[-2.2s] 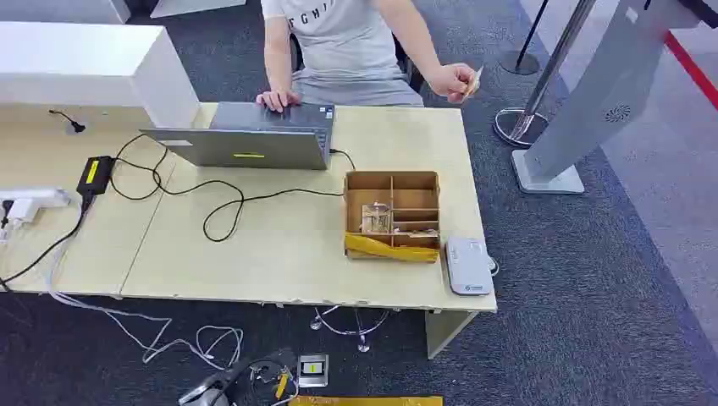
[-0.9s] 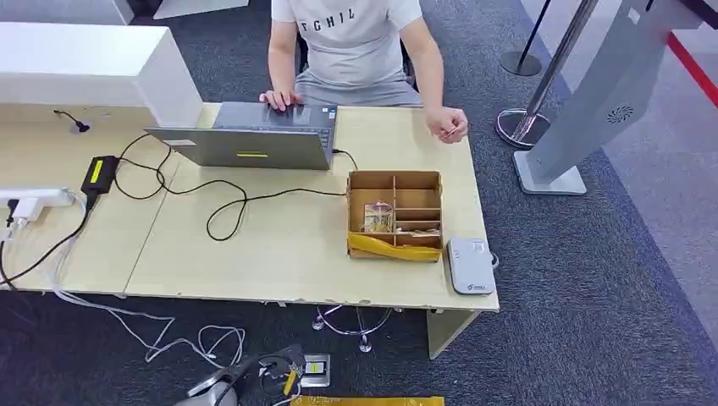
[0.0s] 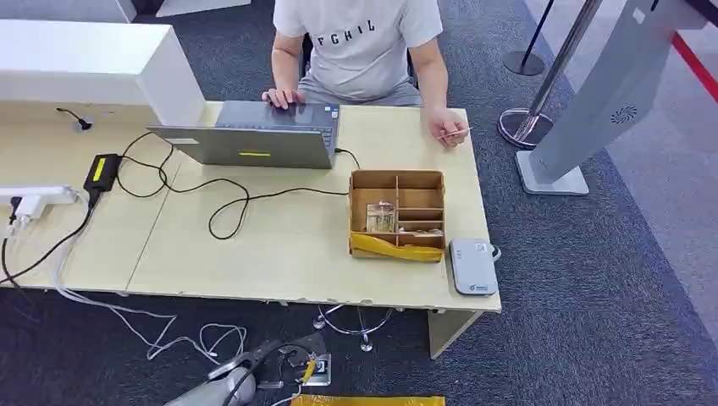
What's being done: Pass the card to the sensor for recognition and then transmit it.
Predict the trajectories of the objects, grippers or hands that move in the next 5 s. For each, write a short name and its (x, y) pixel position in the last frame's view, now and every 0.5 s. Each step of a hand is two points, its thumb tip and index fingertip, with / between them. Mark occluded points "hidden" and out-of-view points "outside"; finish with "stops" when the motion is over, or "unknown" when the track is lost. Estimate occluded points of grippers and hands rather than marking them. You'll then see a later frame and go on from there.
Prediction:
yellow patterned card: (455, 133) (470, 129) (472, 148) (460, 189) (462, 192) (476, 188) (485, 202) (495, 215) (499, 230) (490, 245) hidden
right robot hand: outside outside (489, 181)/(507, 117) (455, 208)/(454, 142) (459, 201)/(459, 153) (471, 194)/(473, 171) (480, 206)/(484, 186) (490, 219)/(494, 202) (495, 233)/(500, 218) (488, 247)/(492, 231) (478, 254)/(481, 239)
left robot hand: (293, 354)/(320, 338) (306, 350)/(334, 333) (315, 347)/(344, 330) (313, 345)/(341, 330) (310, 344)/(336, 330) (309, 342)/(335, 328) (308, 341)/(333, 325) (306, 339)/(331, 321) (302, 336)/(326, 317) (297, 335)/(320, 315) (295, 334)/(319, 315)
human hand on the right: (452, 132)/(458, 138) (467, 125)/(474, 133) (468, 140)/(478, 147) (456, 174)/(467, 177) (458, 180)/(468, 181) (458, 169)/(469, 170) (441, 155)/(451, 158) (425, 141)/(434, 146) (409, 129)/(416, 136) (399, 126)/(407, 133) (394, 129)/(402, 136)

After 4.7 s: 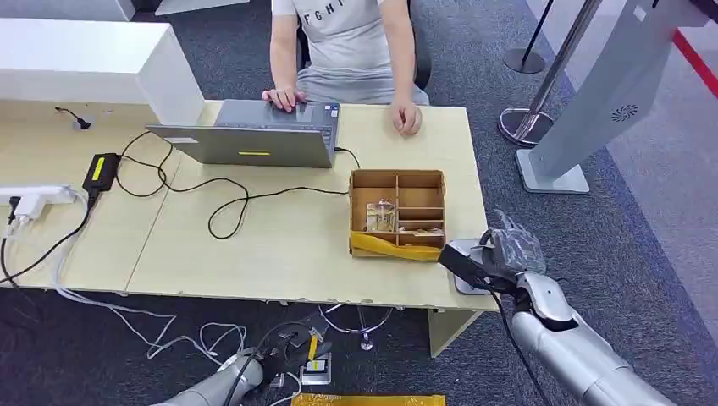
yellow patterned card: (486, 249) hidden hidden (499, 207) (503, 180) (499, 148) (453, 157) (442, 165) (433, 147) (392, 115) (373, 124)
right robot hand: (485, 251)/(487, 236) (473, 256)/(477, 241) (485, 234)/(489, 220) (497, 213)/(501, 199) (502, 184)/(506, 169) (495, 154)/(495, 139) (448, 163)/(443, 150) (444, 177)/(441, 156) (436, 186)/(447, 134) (435, 202)/(450, 138) (450, 220)/(463, 153)
left robot hand: (295, 334)/(319, 315) (295, 334)/(319, 315) (297, 334)/(321, 314) (298, 333)/(323, 313) (301, 333)/(326, 313) (308, 332)/(334, 315) (316, 332)/(341, 315) (317, 332)/(343, 315) (317, 332)/(343, 315) (313, 332)/(337, 316) (296, 336)/(317, 319)
human hand on the right: (397, 127)/(405, 133) (393, 130)/(399, 138) (390, 131)/(397, 140) (387, 131)/(394, 141) (394, 129)/(400, 137) (420, 121)/(425, 129) (437, 127)/(443, 140) (432, 156)/(436, 161) (432, 143)/(426, 148) (397, 109)/(397, 119) (381, 118)/(386, 124)

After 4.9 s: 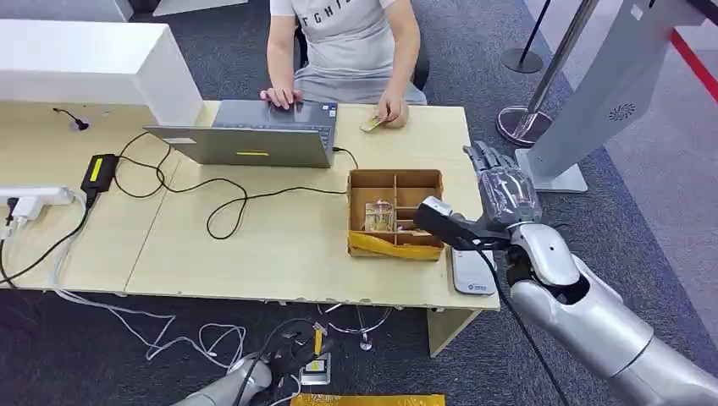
yellow patterned card: (372, 123) (373, 129) (374, 130) (374, 130) (377, 130) (383, 131) stops
right robot hand: (451, 213)/(466, 147) (444, 247)/(453, 180) (423, 269)/(432, 202) (405, 269)/(412, 207) (403, 262)/(410, 200) (412, 253)/(422, 192) (414, 256)/(424, 197) (409, 260)/(419, 202) (409, 247)/(416, 216) (409, 238)/(412, 226) (398, 253)/(403, 212)
human hand on the right: (381, 117)/(386, 123) (380, 121)/(389, 127) (380, 122)/(390, 128) (381, 122)/(391, 128) (381, 121)/(393, 131) (378, 126)/(389, 137) stops

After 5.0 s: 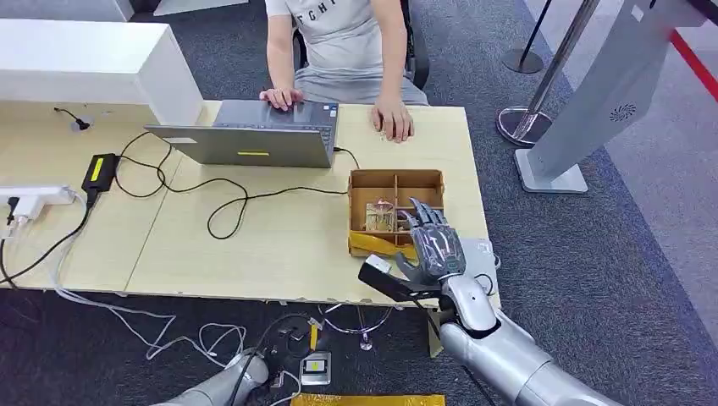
thin brownish card: (415, 231) (415, 231) (415, 231) (415, 231) (415, 231) (414, 231) (411, 224) (408, 199) (407, 178) (406, 175) (403, 169)
right robot hand: (398, 253)/(403, 212) (395, 260)/(406, 201) (398, 256)/(416, 196) (407, 256)/(423, 199) (411, 249)/(422, 206) (412, 238)/(420, 216) (405, 231)/(412, 220) (400, 205)/(404, 193) (399, 180)/(399, 167) stops
left robot hand: (292, 333)/(313, 316) (293, 333)/(314, 316) (294, 333)/(315, 316) (294, 333)/(315, 316) (294, 333)/(315, 316) (294, 333)/(315, 316) (294, 333)/(315, 316) (296, 333)/(317, 316) (301, 333)/(322, 317) (307, 333)/(327, 318) (310, 334)/(329, 318)
human hand on the right: (376, 128)/(389, 139) (380, 123)/(397, 141) (377, 126)/(401, 139) (379, 127)/(395, 146) (379, 127)/(393, 145) (379, 127)/(392, 145) (379, 127)/(392, 145) (379, 126)/(392, 144) (380, 117)/(392, 132) (384, 102)/(393, 111) (390, 119)/(397, 129)

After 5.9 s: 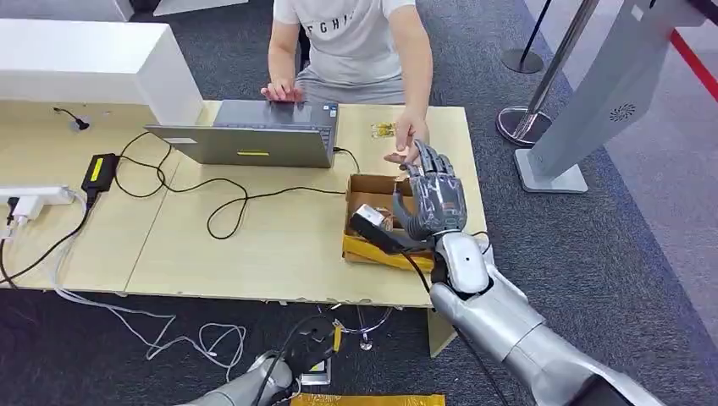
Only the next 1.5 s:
thin brownish card: (398, 159) (389, 121) (388, 133) (387, 133)
right robot hand: (395, 185)/(403, 165) (369, 206)/(398, 145) (423, 159)/(460, 123) (624, 211)/(651, 188)
left robot hand: (315, 335)/(333, 320) (316, 339)/(334, 322) (313, 341)/(330, 325) (301, 352)/(319, 339)
human hand on the right: (401, 149)/(404, 160) (390, 118)/(396, 126) (394, 128)/(402, 135) (379, 127)/(392, 141)

